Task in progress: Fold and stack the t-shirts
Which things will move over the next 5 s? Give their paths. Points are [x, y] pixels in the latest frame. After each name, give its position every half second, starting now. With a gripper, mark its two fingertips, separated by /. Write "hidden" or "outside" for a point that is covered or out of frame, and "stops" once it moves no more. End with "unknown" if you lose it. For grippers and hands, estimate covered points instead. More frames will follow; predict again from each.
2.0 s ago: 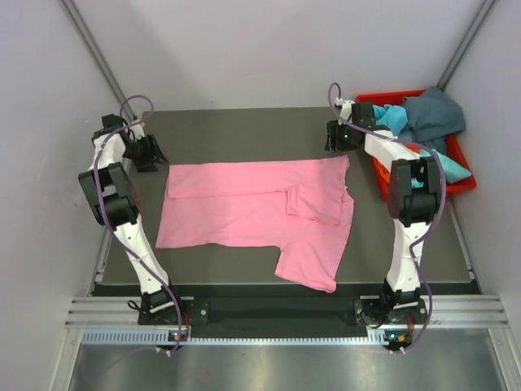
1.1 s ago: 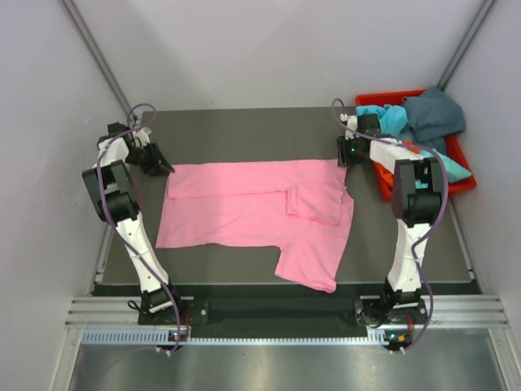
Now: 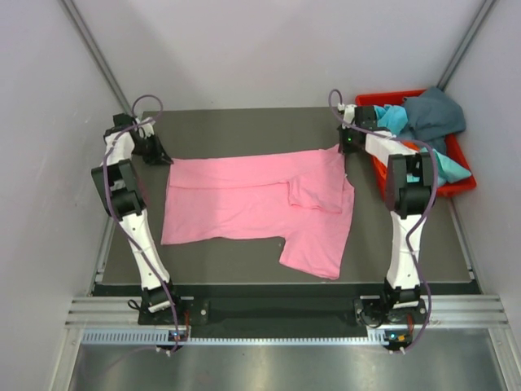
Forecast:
pink t-shirt: [268, 203] [268, 201] [268, 201] [268, 201] [265, 194] [262, 184] stops
robot's left gripper: [173, 163]/[173, 163] [166, 166]/[173, 163] [166, 164]/[174, 160] [177, 161]/[177, 161] [172, 151]/[172, 151] [173, 139]/[173, 139] [162, 137]/[174, 134] [143, 143]/[159, 138] [161, 193]/[175, 187] [159, 191]/[174, 185] [159, 188]/[173, 182]
robot's right gripper: [341, 151]/[341, 151] [339, 149]/[339, 149] [337, 150]/[338, 150] [337, 150]/[338, 149] [338, 145]/[338, 144] [337, 135]/[337, 135] [332, 133]/[345, 130] [336, 137]/[350, 126] [332, 239]/[332, 225] [324, 254]/[322, 243] [323, 256]/[322, 247]

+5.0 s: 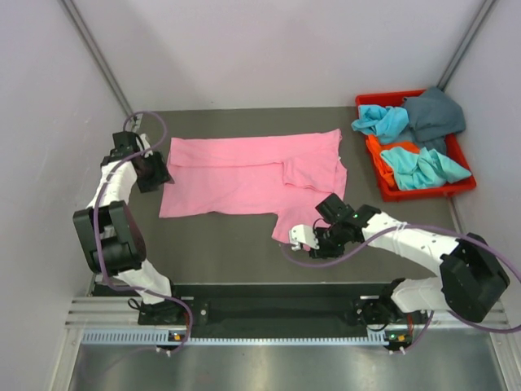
pink t-shirt: [262, 182] [262, 182] [262, 182] [262, 182] [262, 182] [262, 182] [261, 180] [259, 171] [256, 166] [256, 164] [256, 160]
robot's left gripper: [159, 188]/[173, 182] [157, 190]/[171, 183] [149, 215]/[160, 205] [159, 224]/[166, 217] [160, 219]/[165, 213] [165, 214]/[165, 214] [166, 207]/[166, 207] [155, 184]/[155, 184] [160, 171]/[160, 171] [162, 161]/[162, 161] [166, 158]/[166, 158]
robot's right gripper: [323, 256]/[322, 247] [322, 252]/[321, 249] [321, 248]/[321, 248] [320, 247]/[320, 247] [319, 246]/[319, 246] [320, 245]/[320, 245] [321, 233]/[321, 232] [325, 179]/[325, 179] [324, 152]/[324, 152] [322, 134]/[323, 134] [325, 124]/[325, 123]

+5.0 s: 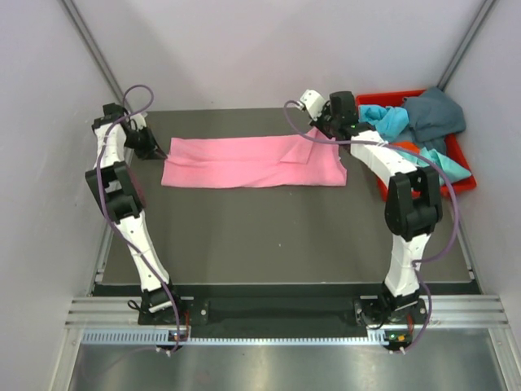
robot's left gripper: [166, 158]/[166, 158] [162, 158]/[165, 156] [162, 165]/[170, 160] [181, 168]/[184, 167] [182, 175]/[186, 173] stops
robot's right gripper: [325, 124]/[325, 123] [321, 124]/[322, 123] [316, 126]/[326, 117] [298, 156]/[305, 151] [297, 156]/[304, 151] [296, 153]/[302, 148] [297, 155]/[300, 153] [298, 154]/[298, 154] [292, 132]/[297, 129] [291, 164]/[299, 162] [291, 155]/[298, 153]

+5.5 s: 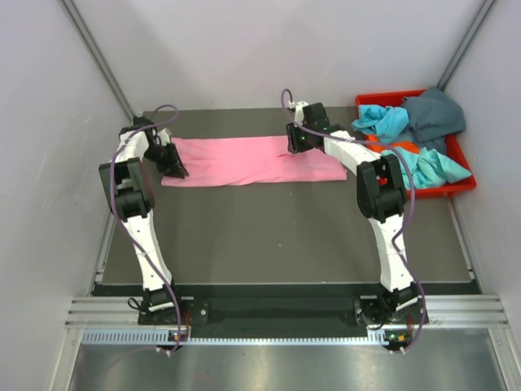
robot's right gripper: [289, 150]/[296, 147] [298, 157]/[305, 154] [299, 157]/[305, 155] [300, 153]/[301, 152] [300, 152]/[301, 152] [293, 124]/[293, 124] [298, 158]/[305, 156] [301, 155]/[308, 153] [299, 154]/[303, 153] [297, 154]/[304, 153] [299, 156]/[300, 156]

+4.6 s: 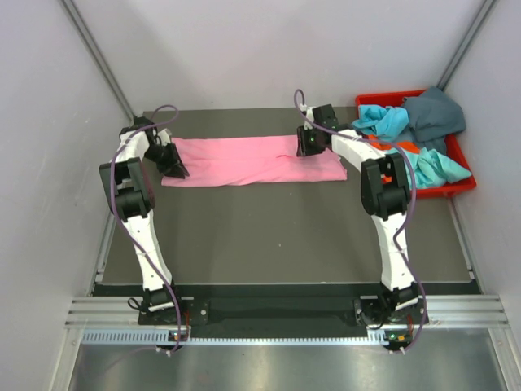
pink t-shirt: [256, 160] [256, 160] [256, 159] [256, 159] [256, 159] [256, 159] [256, 159] [256, 162] [256, 166] [255, 169] [255, 170]
robot's left gripper: [186, 177]/[189, 175] [186, 177]/[189, 175] [185, 177]/[189, 175] [177, 164]/[188, 158] [162, 166]/[175, 160] [164, 174]/[175, 169] [167, 175]/[174, 171] [174, 178]/[174, 178] [177, 197]/[177, 197] [176, 207]/[178, 206] [168, 204]/[176, 201]
robot's right gripper: [298, 155]/[304, 154] [299, 155]/[299, 155] [285, 131]/[290, 130] [289, 140]/[303, 138] [311, 144]/[325, 142] [316, 147]/[330, 145] [314, 154]/[328, 154] [316, 152]/[330, 152] [311, 145]/[324, 145] [305, 139]/[318, 138] [307, 136]/[322, 135]

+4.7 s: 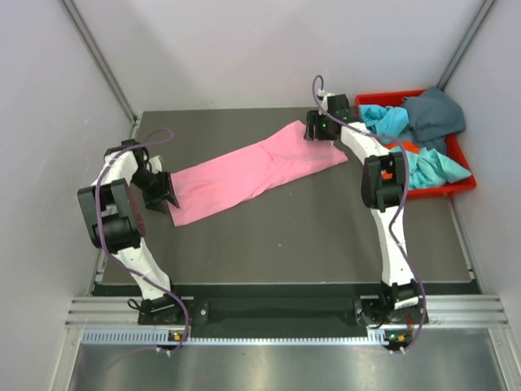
robot's left gripper: [168, 212]/[179, 207] [179, 203]/[184, 201] [188, 201]/[191, 199] [193, 208]/[197, 207] [190, 215]/[194, 215] [185, 214]/[196, 217] [177, 201]/[187, 205] [176, 214]/[185, 221] [179, 218]/[187, 224] [185, 225]/[185, 225] [203, 234]/[203, 234]
robot's right gripper: [304, 138]/[318, 138] [309, 137]/[324, 136] [311, 155]/[326, 155] [308, 152]/[322, 154] [302, 143]/[315, 146] [300, 140]/[313, 143] [300, 140]/[313, 143] [300, 140]/[313, 143] [301, 140]/[313, 143] [301, 140]/[314, 143] [301, 136]/[314, 138]

